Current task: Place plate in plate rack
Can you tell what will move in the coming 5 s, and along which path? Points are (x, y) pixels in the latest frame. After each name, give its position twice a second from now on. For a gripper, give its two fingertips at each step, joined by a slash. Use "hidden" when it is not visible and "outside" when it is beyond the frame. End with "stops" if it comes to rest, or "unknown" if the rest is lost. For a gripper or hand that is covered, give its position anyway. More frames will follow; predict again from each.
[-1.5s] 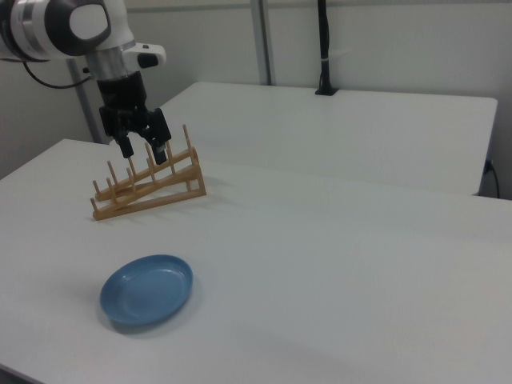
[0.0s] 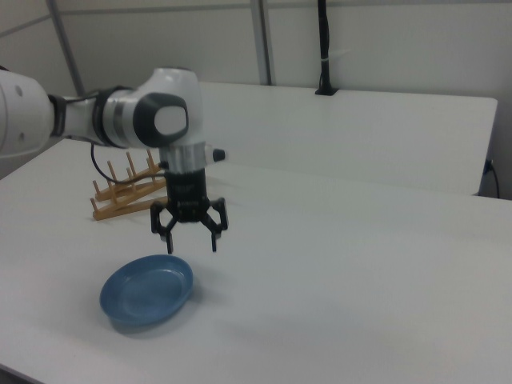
blue plate: (146, 290) (147, 290) (148, 290) (148, 242) (149, 171) (150, 100) (151, 110) (152, 124) (154, 136) (154, 145) (154, 146)
gripper: (214, 250)/(173, 252) (207, 291)/(187, 293) (193, 295)/(185, 295) (205, 258)/(203, 258) (197, 158)/(195, 158) (165, 98)/(164, 98) (158, 117)/(157, 117) (162, 118)/(161, 118) (157, 137)/(156, 137) (160, 137)/(151, 139) (146, 127)/(129, 124)

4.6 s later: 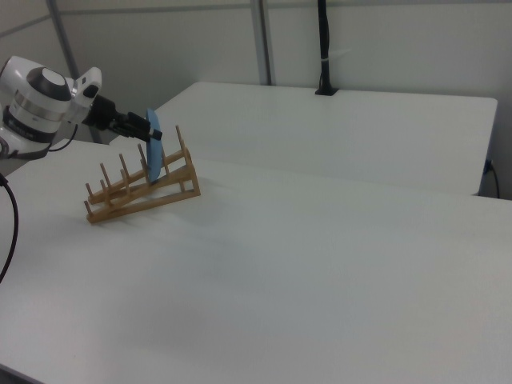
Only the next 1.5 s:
gripper: (160, 135)/(150, 137) (144, 128)/(127, 125) (153, 142)/(124, 139) (173, 165)/(139, 158)

